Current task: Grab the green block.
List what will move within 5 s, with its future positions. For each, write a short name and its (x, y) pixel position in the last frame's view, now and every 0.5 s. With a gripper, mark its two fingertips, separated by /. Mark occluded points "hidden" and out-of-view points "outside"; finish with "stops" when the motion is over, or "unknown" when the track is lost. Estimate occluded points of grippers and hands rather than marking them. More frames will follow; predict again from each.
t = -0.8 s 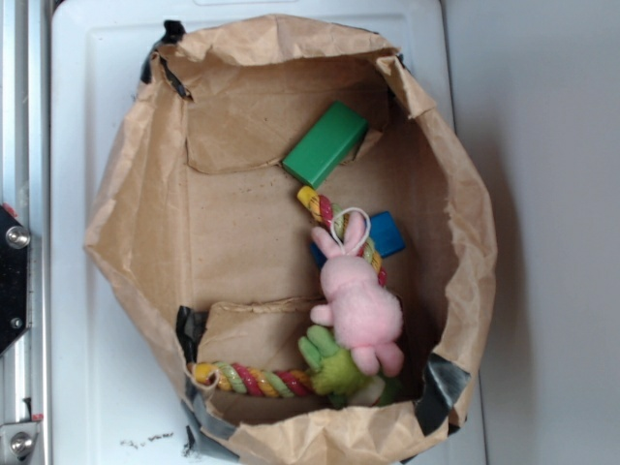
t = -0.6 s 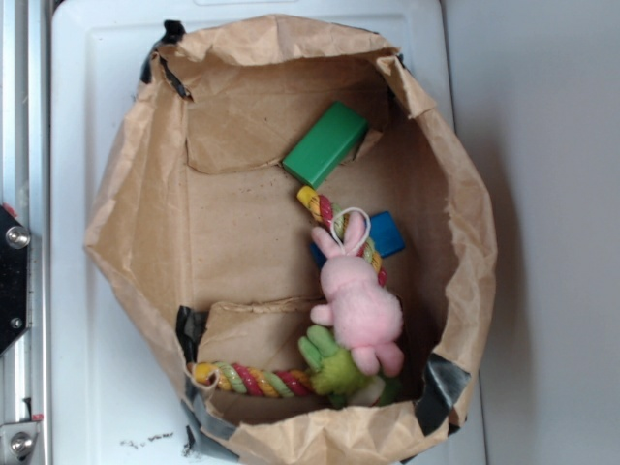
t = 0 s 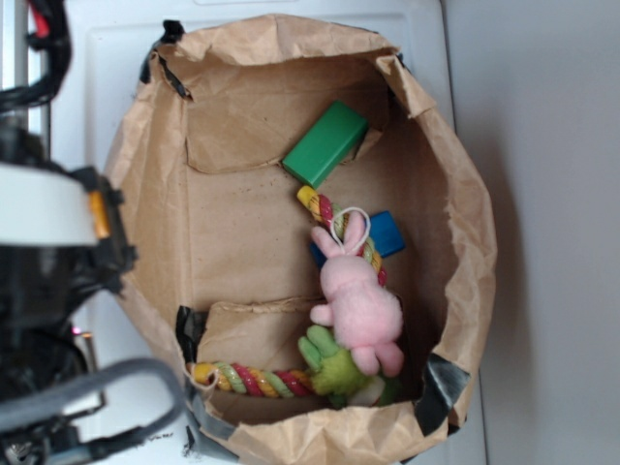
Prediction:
robot's right gripper: (98, 223)/(127, 375) (243, 187)/(299, 300) (301, 160)/(358, 257) (341, 138)/(397, 222) (357, 132)/(412, 208) (345, 116)/(398, 188) (309, 117)/(364, 184) (309, 79)/(374, 133) (313, 70)/(379, 122) (322, 75)/(385, 127) (330, 86)/(376, 125)

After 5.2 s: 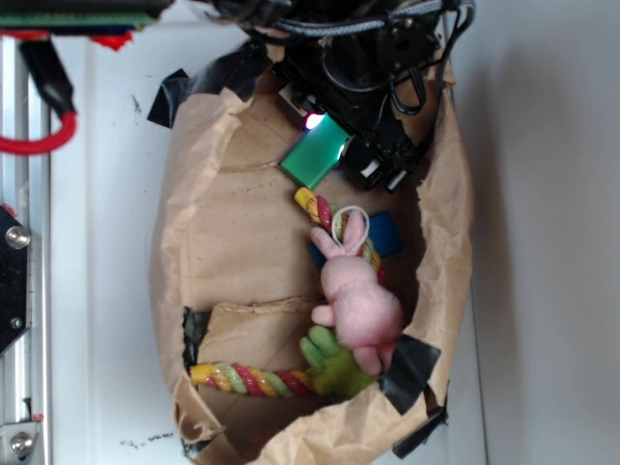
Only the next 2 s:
green block: (322, 146) (289, 152) (284, 176) (286, 205) (287, 222)
robot's right gripper: (331, 91)/(373, 131) (316, 97)/(354, 145) (325, 130)/(351, 197) (355, 195)/(362, 281) (350, 204)/(343, 292)

